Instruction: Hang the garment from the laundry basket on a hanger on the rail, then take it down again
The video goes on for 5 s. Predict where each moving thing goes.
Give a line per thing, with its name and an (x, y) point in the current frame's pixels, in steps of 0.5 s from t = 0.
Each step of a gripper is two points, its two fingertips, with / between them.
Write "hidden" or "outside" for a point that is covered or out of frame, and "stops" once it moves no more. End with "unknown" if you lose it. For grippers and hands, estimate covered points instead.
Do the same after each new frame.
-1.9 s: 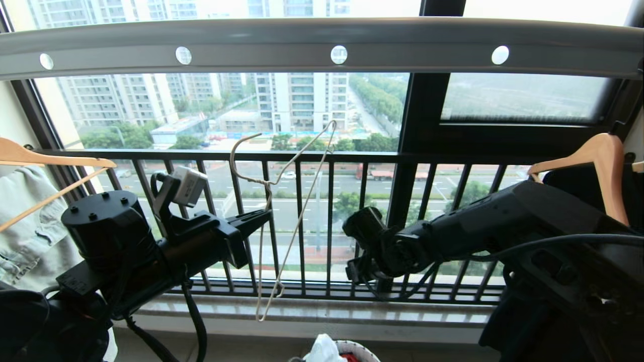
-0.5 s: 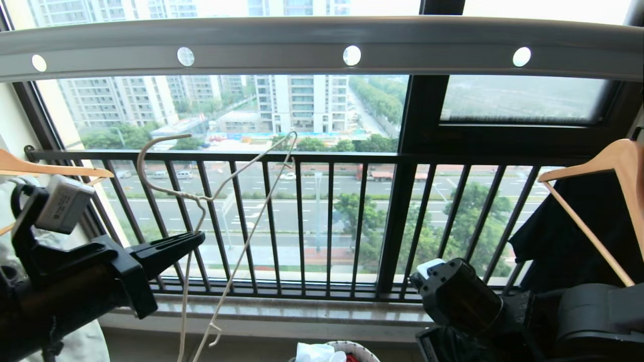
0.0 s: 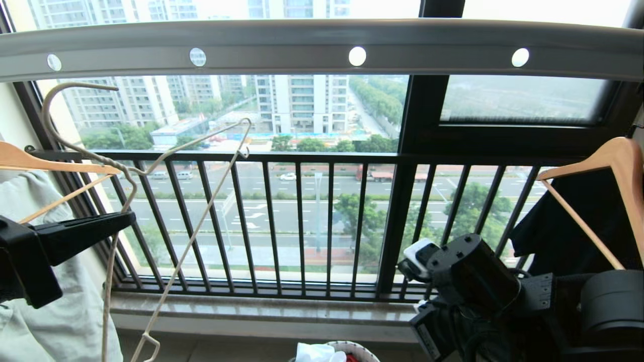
white wire hanger: (150, 222) (102, 207) (82, 199) (65, 192) (52, 186) (50, 182) (49, 179) (54, 176) (61, 173) (68, 173) (67, 178)
robot's left gripper: (133, 212)/(135, 213) (94, 186)/(97, 187) (61, 173)/(64, 173) (50, 163)/(53, 162) (37, 168)/(41, 167) (26, 160)/(30, 160) (34, 156)/(37, 156) (43, 159)/(46, 159) (52, 153)/(55, 153) (60, 164)/(62, 164) (64, 168)/(67, 168)
robot's right gripper: (422, 305)/(423, 304) (410, 279)/(411, 279) (408, 283)/(409, 283) stops

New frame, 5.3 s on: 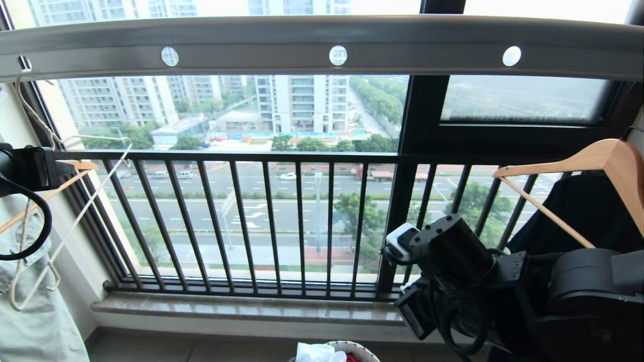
white wire hanger: (63, 182) (77, 177) (90, 173) (78, 178) (81, 173) (76, 170) (60, 174) (99, 165) (102, 168) (97, 172) (87, 177)
robot's left gripper: (54, 172)/(79, 169) (15, 173)/(74, 170) outside/(41, 159) (32, 174)/(35, 174) outside outside outside outside outside stops
robot's right gripper: (409, 287)/(410, 287) (409, 287)/(409, 287) (409, 287)/(410, 286) (416, 281)/(417, 280) (477, 248)/(478, 248) (388, 40)/(389, 40) outside outside outside outside outside

